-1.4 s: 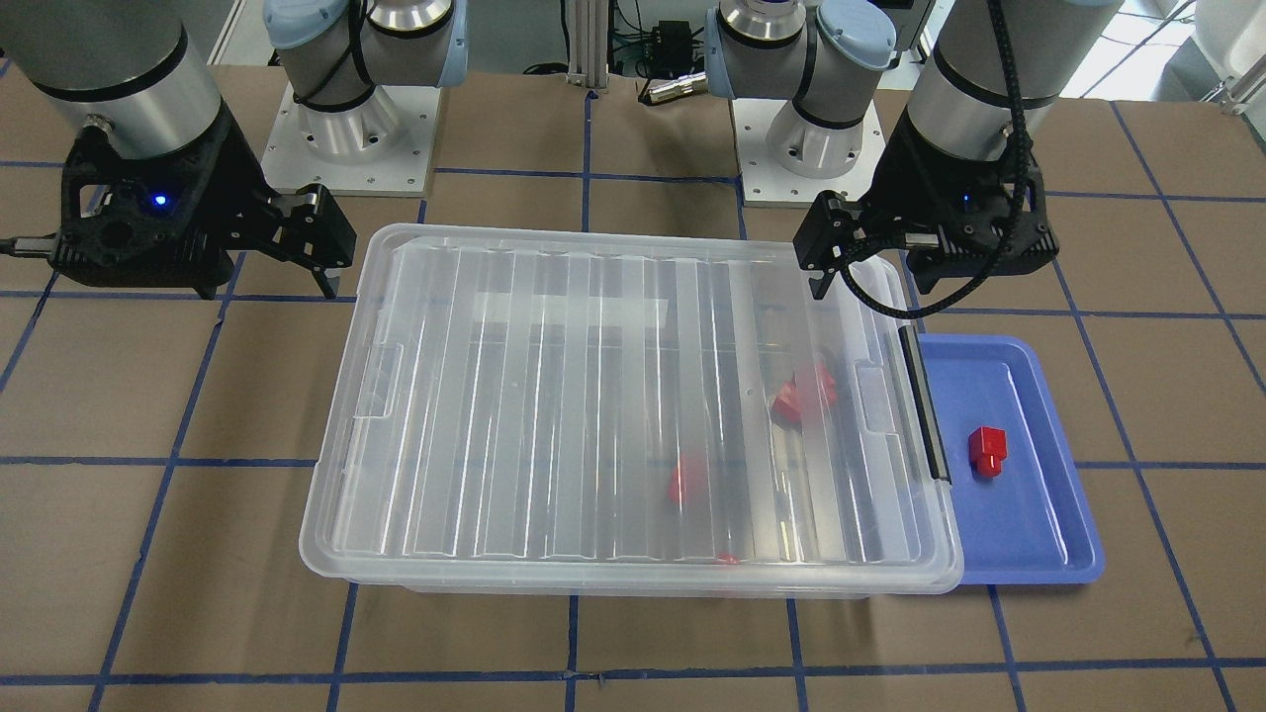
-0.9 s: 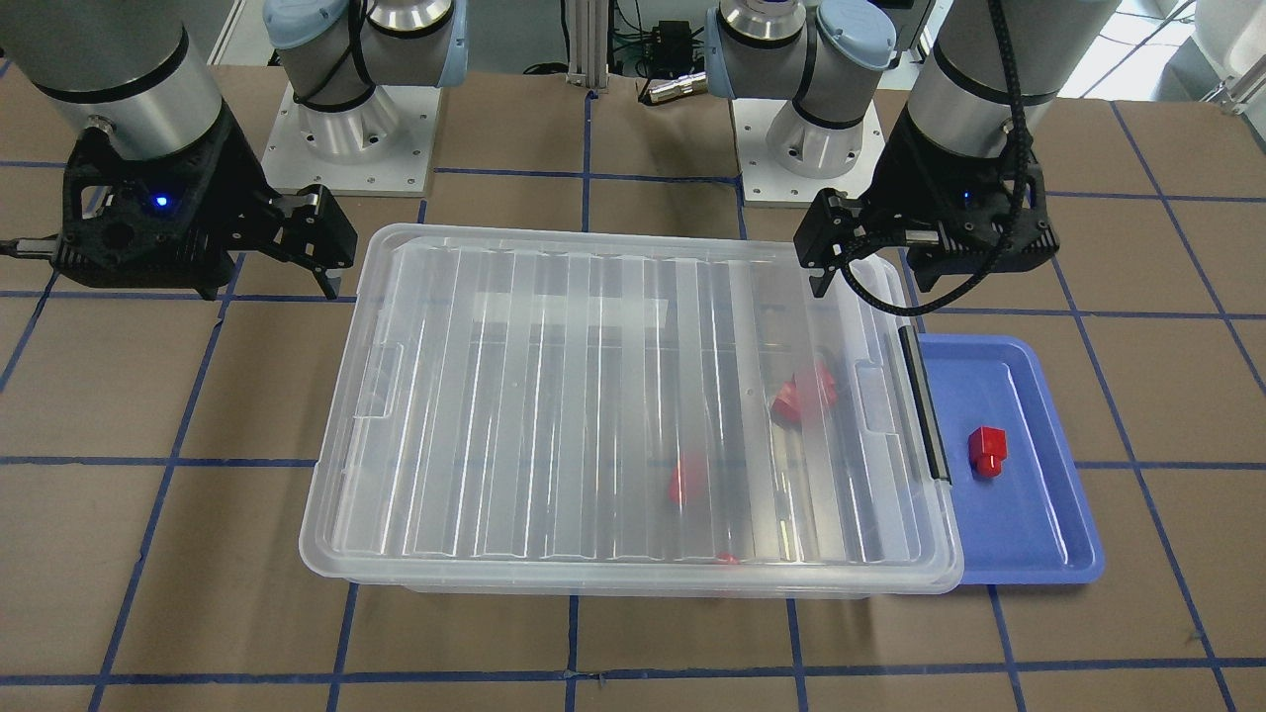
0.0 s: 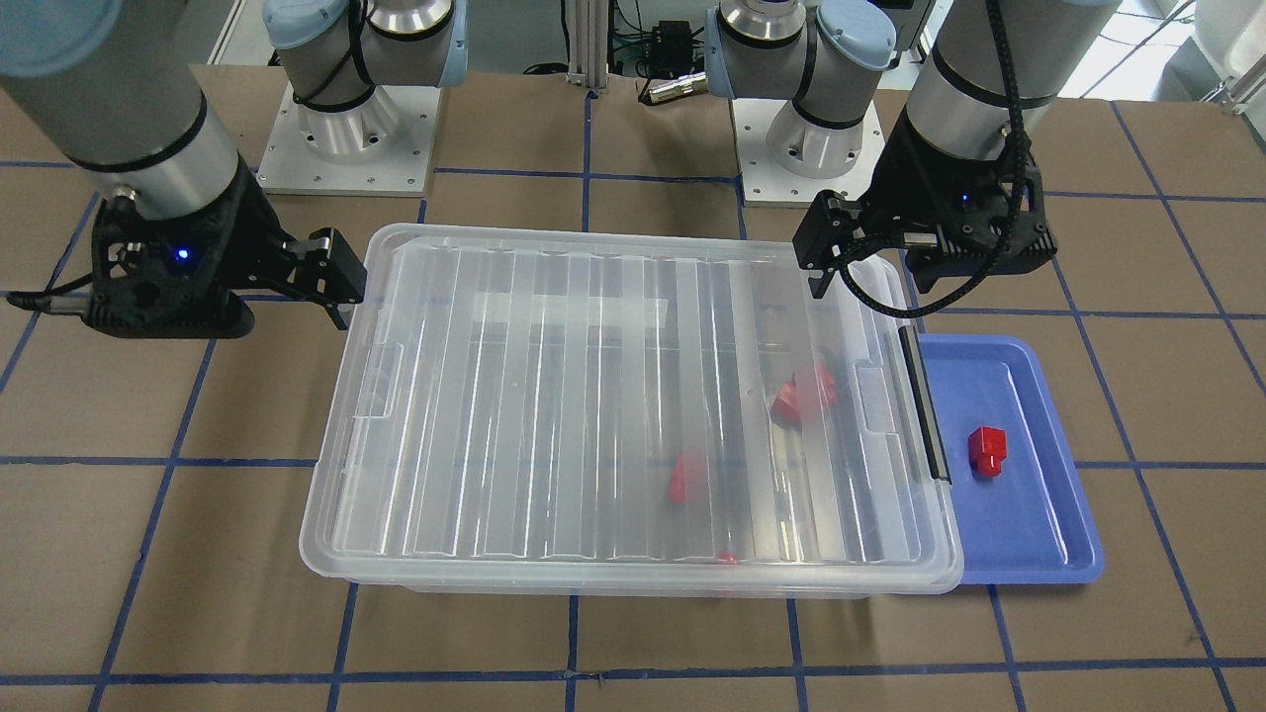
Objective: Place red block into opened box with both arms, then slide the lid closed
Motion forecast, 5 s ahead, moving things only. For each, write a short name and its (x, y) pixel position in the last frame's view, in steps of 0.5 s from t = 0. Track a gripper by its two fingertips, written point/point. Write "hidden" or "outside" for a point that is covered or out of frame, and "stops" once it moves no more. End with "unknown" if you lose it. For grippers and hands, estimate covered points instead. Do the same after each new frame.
clear plastic lid: (629, 394) (616, 394) (603, 394) (588, 394) (549, 394) (510, 394) (480, 393) (460, 392) (439, 392) (432, 391) (427, 390)
robot's left gripper: (914, 286)/(818, 290) (916, 286)/(820, 290) (917, 284)/(820, 288) (928, 285)/(832, 288) (979, 301)/(887, 307) (1036, 316)/(948, 316) (1074, 344)/(990, 338) (1098, 395)/(1021, 387) (1063, 419)/(990, 410) (1047, 427)/(977, 417) (1035, 433)/(967, 423)
robot's right gripper: (341, 319)/(235, 320) (370, 395)/(277, 397) (358, 399)/(267, 400) (318, 403)/(225, 401) (265, 410)/(170, 405) (223, 412)/(128, 403) (196, 411)/(100, 401) (169, 411)/(73, 401) (155, 407)/(59, 397) (147, 403)/(50, 392) (135, 389)/(33, 378)

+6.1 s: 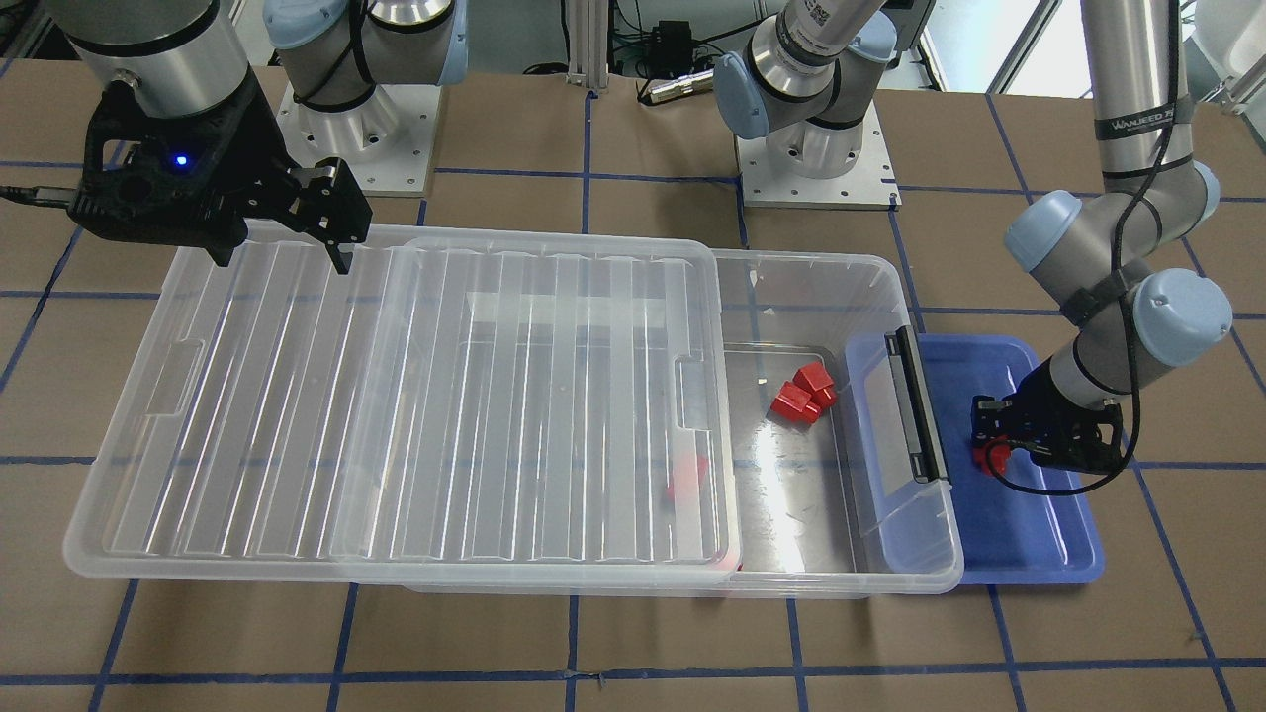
red block: (991, 455) (1039, 433) (1046, 393) (910, 385) (838, 406) (822, 417) (808, 427) (795, 437) (791, 438) stops
robot's left gripper: (1002, 447)/(972, 442) (1040, 427)/(1014, 424) (1056, 383)/(1025, 381) (908, 367)/(876, 368) (847, 391)/(818, 392) (829, 408)/(802, 408) (812, 421)/(785, 421) (806, 427)/(779, 426) (818, 434)/(773, 433) (856, 428)/(778, 427) (891, 377)/(803, 376)
robot's right gripper: (342, 265)/(233, 258) (341, 275)/(232, 266) (332, 282)/(222, 273) (328, 283)/(218, 273) (327, 281)/(217, 272) (325, 282)/(215, 272) (325, 282)/(215, 273) (324, 283)/(214, 273) (311, 284)/(201, 273) (217, 295)/(104, 284) (48, 291)/outside

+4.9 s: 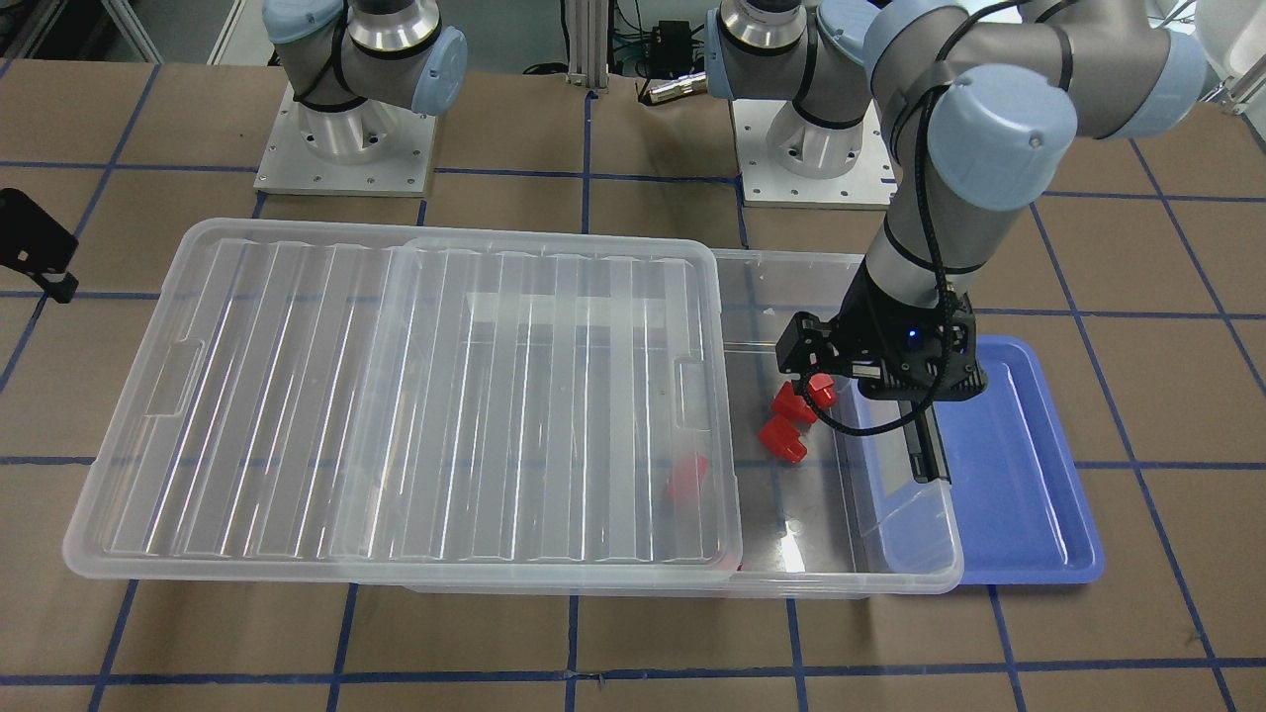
clear plastic lid: (427, 390) (427, 390) (440, 390) (455, 391) (486, 392) (565, 394) (608, 396) (614, 396) stops
robot's left gripper: (885, 388)/(799, 387) (914, 313)/(819, 310) (929, 257)/(829, 252) (923, 250)/(825, 246) stops
robot's right gripper: (65, 292)/outside (63, 305)/outside (115, 343)/(24, 336) (138, 356)/(51, 350) (192, 369)/(101, 367) (274, 375)/(182, 375) (322, 378)/(230, 383) (300, 362)/(198, 366) (355, 295)/(246, 300) (370, 287)/(262, 291) (368, 286)/(260, 290)

